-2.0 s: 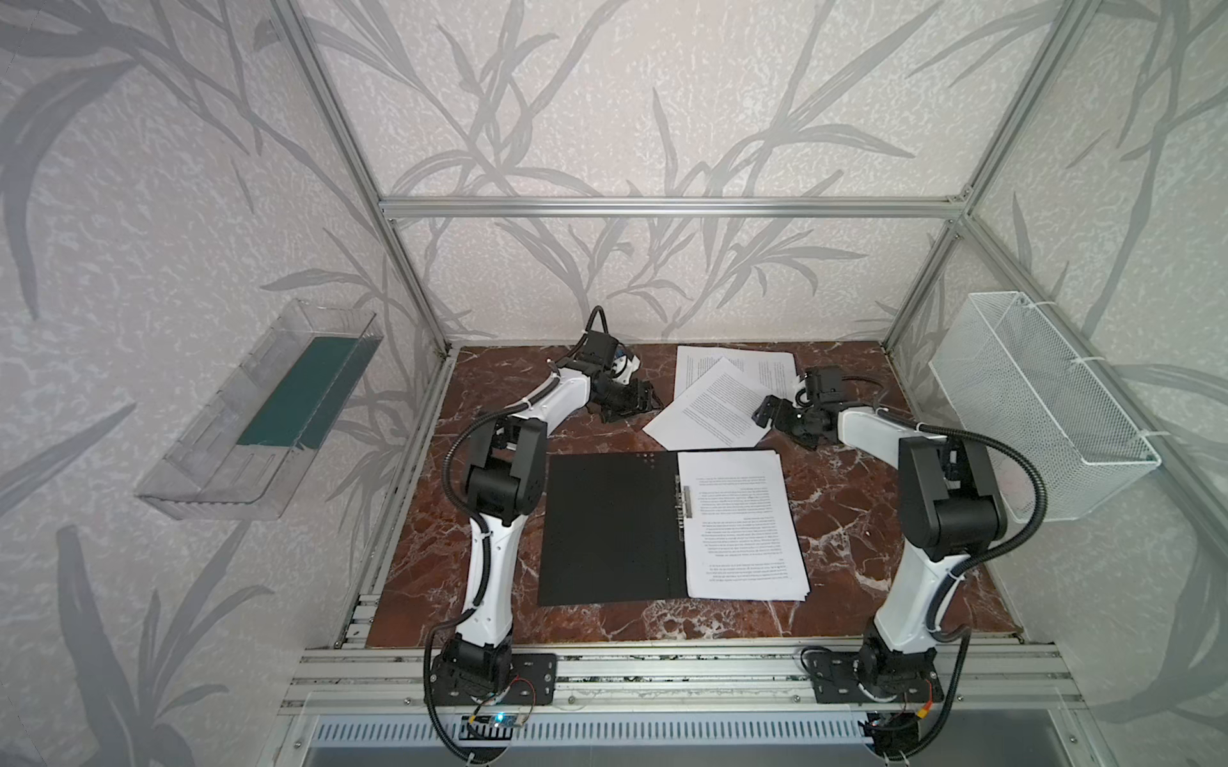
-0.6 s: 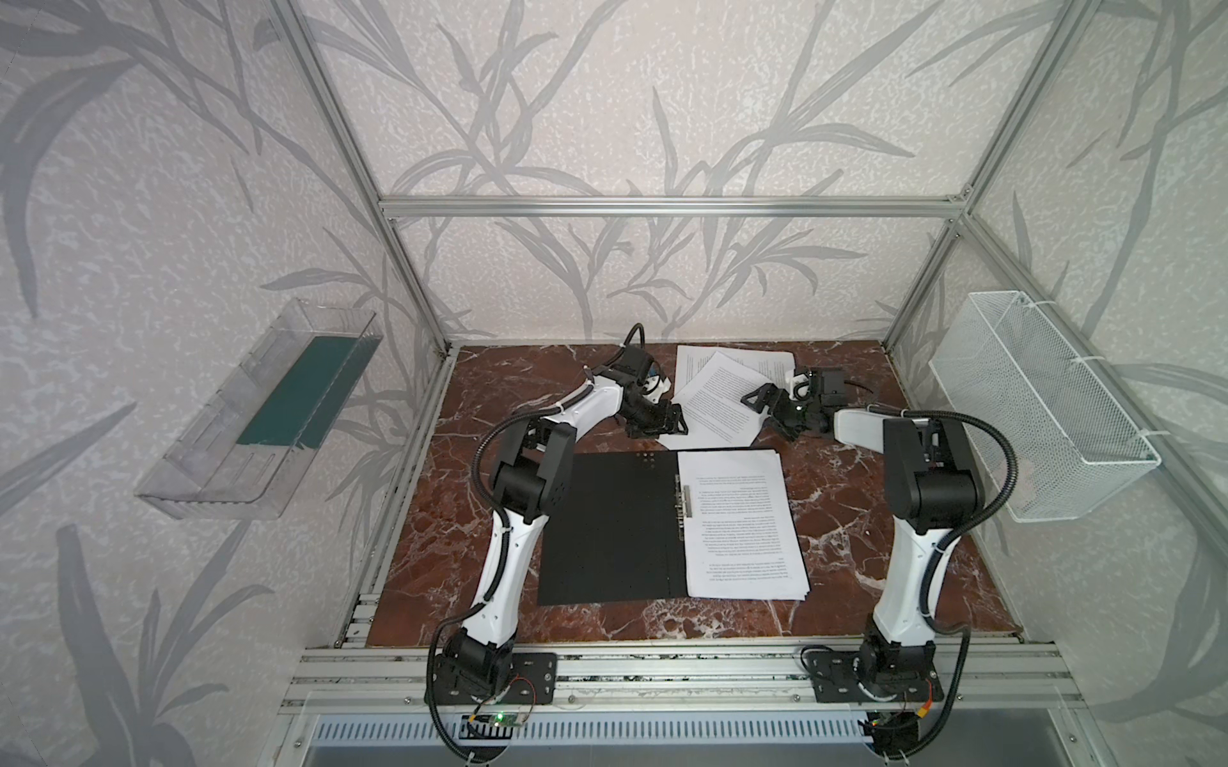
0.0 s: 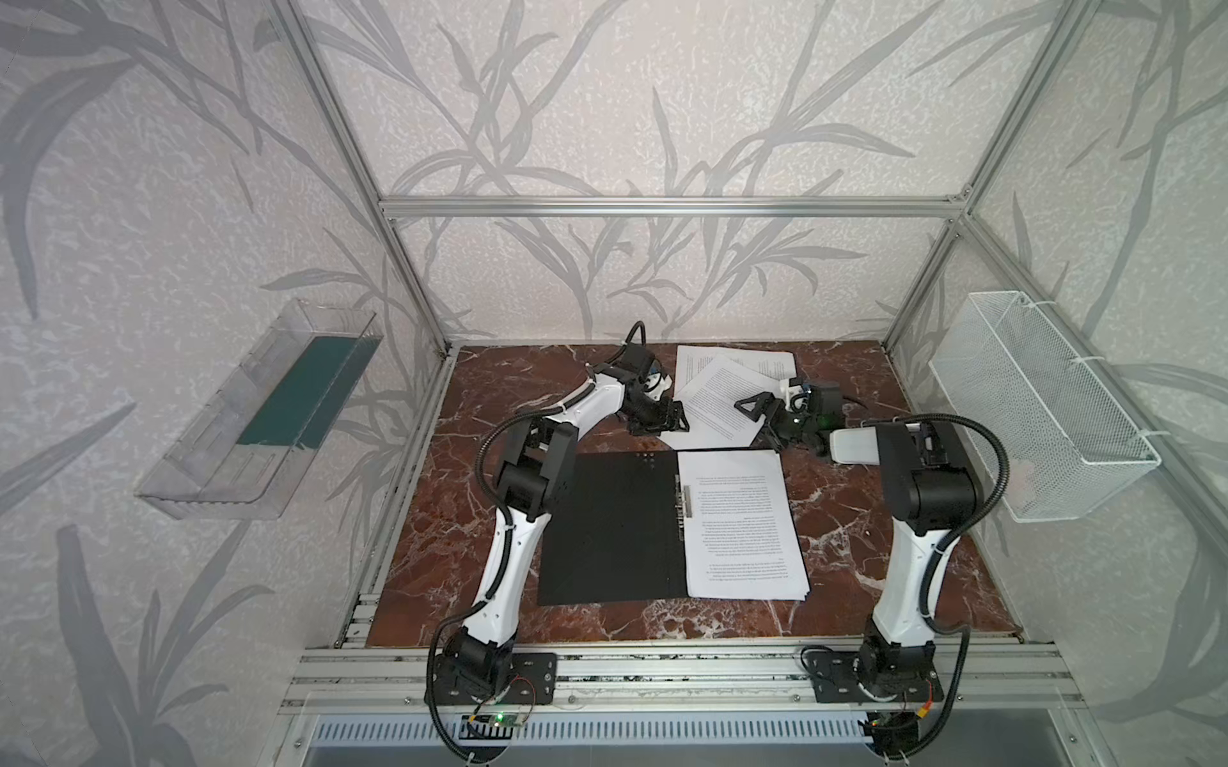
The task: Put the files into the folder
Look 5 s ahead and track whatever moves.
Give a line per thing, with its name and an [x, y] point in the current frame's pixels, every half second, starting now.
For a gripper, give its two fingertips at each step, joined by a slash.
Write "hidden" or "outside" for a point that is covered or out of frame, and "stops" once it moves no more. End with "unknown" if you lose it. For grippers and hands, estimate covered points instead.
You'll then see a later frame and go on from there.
printed paper sheet: [723, 403] [725, 399] [725, 387] [732, 384] [727, 398] [714, 451] [731, 491] [742, 508] [744, 517] stops
robot's left gripper: [661, 432]/[689, 429] [663, 432]/[689, 428] [682, 407]/[706, 399] [656, 373]/[681, 369] [615, 443]/[646, 444] [584, 471]/[623, 476] [576, 466]/[610, 461] [565, 462]/[592, 447] [565, 461]/[591, 447] [571, 473]/[599, 458] [571, 476]/[599, 460]
robot's right gripper: [734, 405]/[749, 426] [738, 417]/[747, 426] [747, 404]/[748, 405] [768, 344]/[770, 345] [730, 393]/[732, 393] [725, 462]/[727, 462] [771, 500]/[773, 500] [781, 498]/[783, 497] [770, 506]/[772, 504] stops

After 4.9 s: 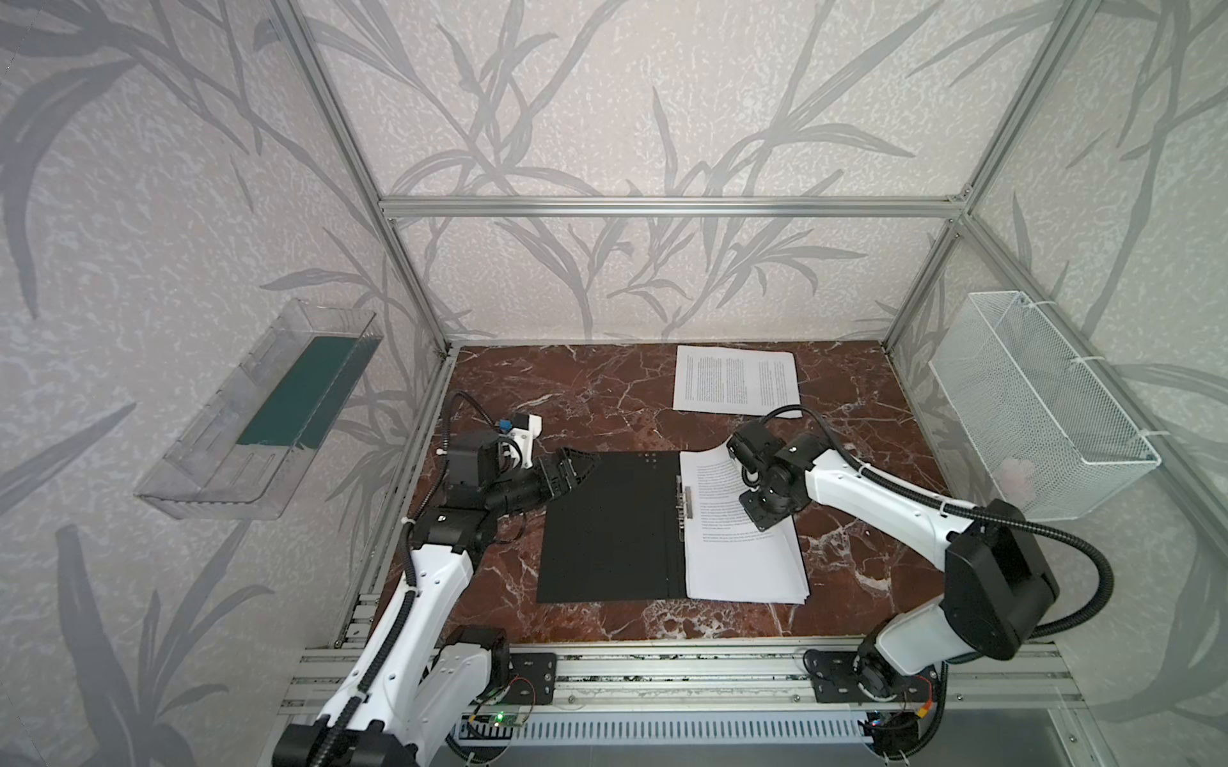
printed paper sheet: [735, 380] [735, 380] [735, 380] [735, 380] [735, 380] [735, 380] [730, 373] [720, 364] [710, 358] stops
robot's right gripper: [765, 512]/[767, 511] [763, 515]/[765, 514] [757, 517]/[776, 505] [754, 496]/[790, 480] [766, 421]/[808, 441] [741, 404]/[767, 436] [740, 378]/[758, 414] [733, 358]/[746, 390] [726, 351]/[739, 378] [733, 353]/[744, 374] [732, 363]/[741, 383]

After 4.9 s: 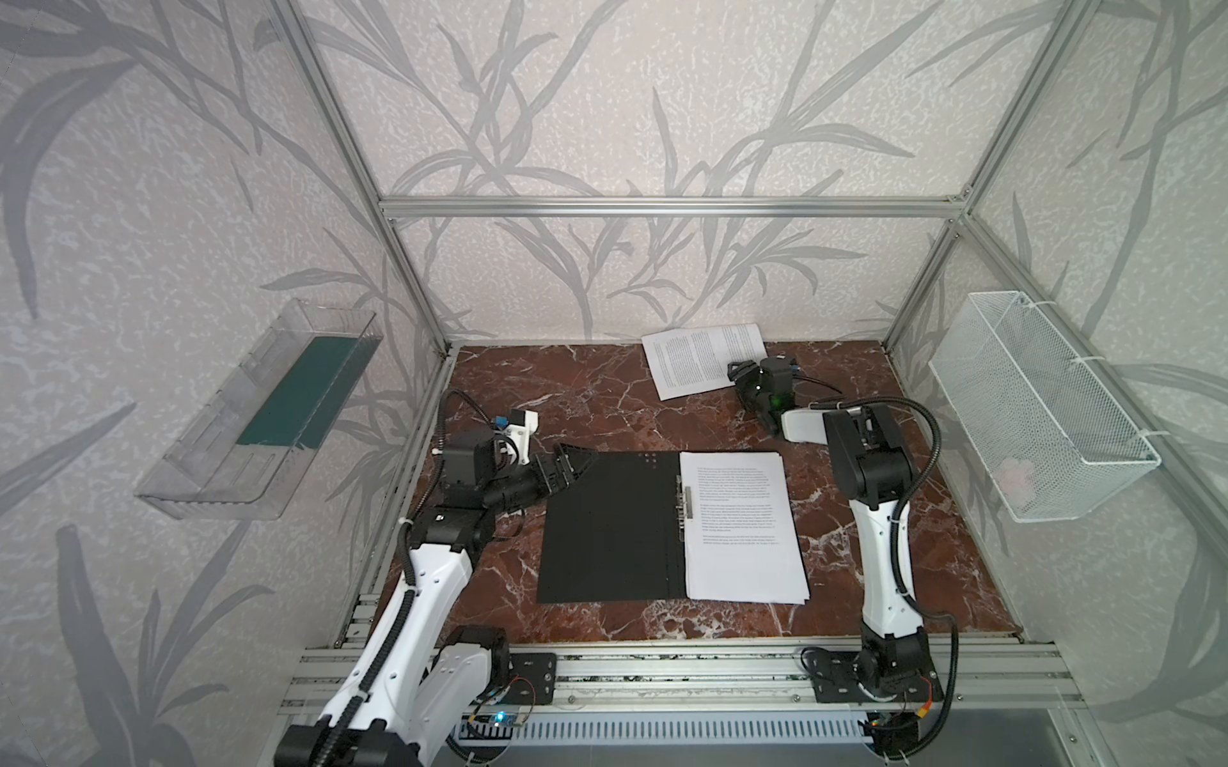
printed paper sheet: [706, 359] [706, 360] [707, 370] [708, 380] [705, 383] [695, 399] stops
robot's left gripper: [569, 470]/[595, 453] [568, 469]/[594, 452] [567, 468]/[593, 451] [566, 468]/[593, 451] [566, 467]/[592, 449] [607, 450]/[636, 432] [659, 401]/[685, 383] [668, 422]/[695, 405] [670, 421]/[699, 406] stops
robot's right gripper: [732, 362]/[740, 381] [735, 368]/[742, 382] [718, 355]/[733, 367] [657, 370]/[674, 375] [651, 395]/[667, 399] [655, 418]/[673, 422] [752, 389]/[774, 407] [752, 389]/[777, 407] [735, 386]/[759, 404] [718, 384]/[734, 403] [709, 394]/[717, 407]

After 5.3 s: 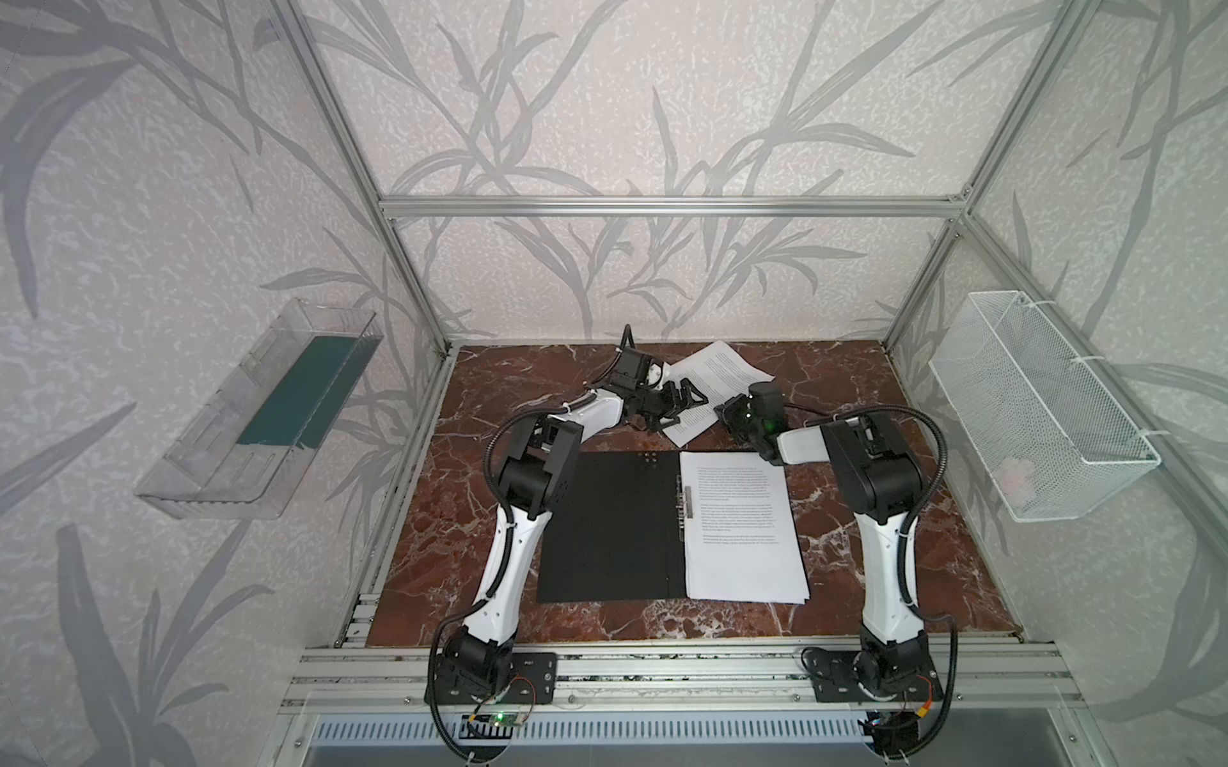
printed paper sheet: [704, 393] [698, 416] [692, 438] [697, 476] [741, 520] stops
robot's left gripper: [681, 419]/[708, 401] [679, 385]/[708, 368] [639, 435]/[676, 428] [606, 434]/[646, 430] [617, 460]/[659, 474] [623, 462]/[663, 478] [627, 464]/[666, 479] [631, 467]/[668, 481] [633, 470]/[670, 483] [635, 474]/[671, 487] [645, 479]/[679, 490]
robot's right gripper: [717, 407]/[718, 408] [726, 386]/[727, 387] [691, 399]/[693, 400] [734, 479]/[736, 480] [775, 512]/[777, 511] [771, 511]/[773, 510] [768, 514]/[770, 513] [767, 519]/[769, 519] [762, 520]/[770, 518] [773, 511]/[820, 512] [758, 525]/[799, 531]

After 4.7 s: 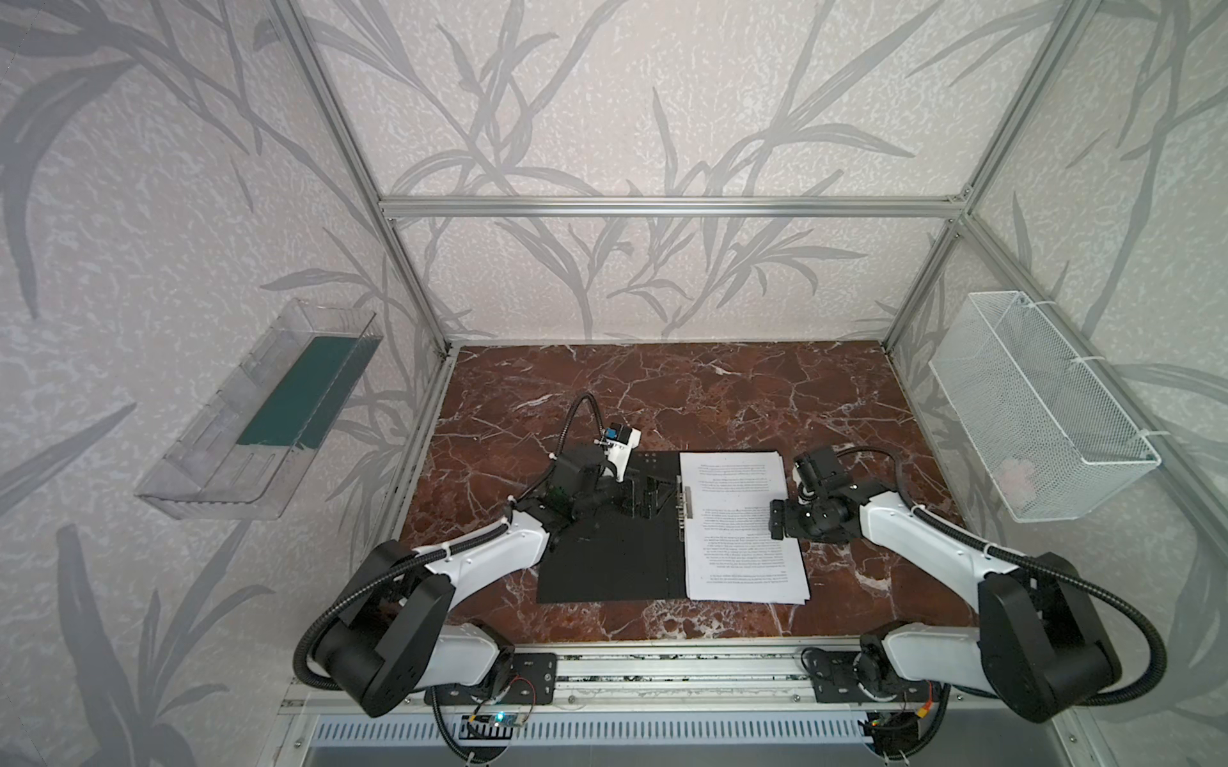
printed paper sheet: [741, 525] [741, 525] [741, 525] [741, 525] [741, 525] [739, 512] [735, 488] stops
open black folder with metal clip: [672, 525] [672, 525] [672, 525] [672, 525] [672, 525] [671, 521] [668, 500] [668, 489] stops
robot's left gripper: [640, 474]/[675, 486] [646, 477]/[679, 489] [646, 478]/[679, 487] [642, 488]/[677, 491] [630, 544]/[672, 544] [658, 526]/[696, 521] [663, 489]/[698, 478] [651, 474]/[684, 461] [655, 444]/[682, 427] [663, 443]/[687, 425] [670, 436]/[691, 417]
robot's right gripper: [771, 526]/[816, 530] [754, 522]/[793, 528] [752, 521]/[790, 527] [754, 517]/[798, 526] [756, 520]/[799, 535] [755, 487]/[791, 508] [756, 449]/[786, 473] [774, 442]/[811, 462] [753, 470]/[788, 484] [748, 466]/[780, 478] [745, 467]/[777, 480]

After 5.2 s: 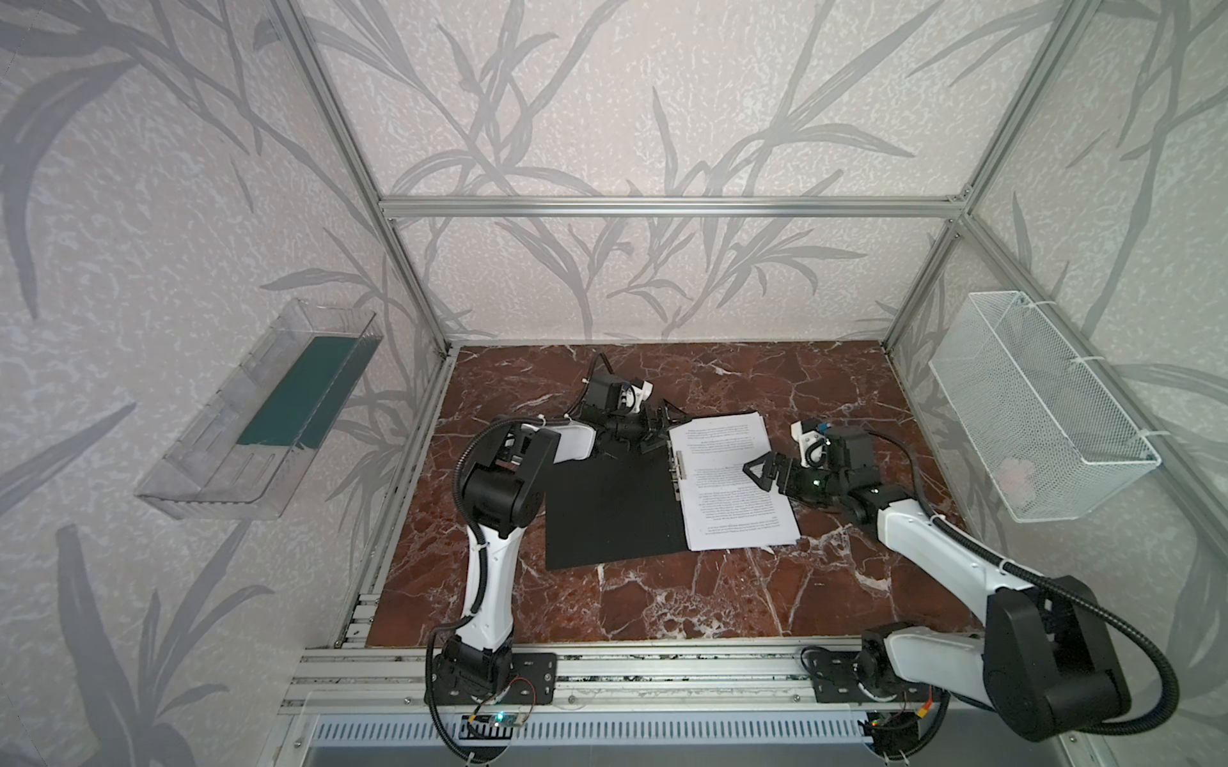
robot's left gripper: [670, 438]/[691, 418] [679, 438]/[698, 419] [693, 460]/[713, 445] [672, 433]/[698, 428] [587, 516]/[625, 503] [574, 537]/[612, 523] stops
robot's right gripper: [744, 468]/[776, 482] [744, 468]/[776, 481] [752, 465]/[787, 480] [763, 471]/[795, 490] [725, 462]/[747, 476] [673, 464]/[689, 475] [666, 470]/[677, 479] [673, 459]/[682, 466] [672, 463]/[680, 470] [671, 462]/[678, 468] [678, 473]/[680, 475]

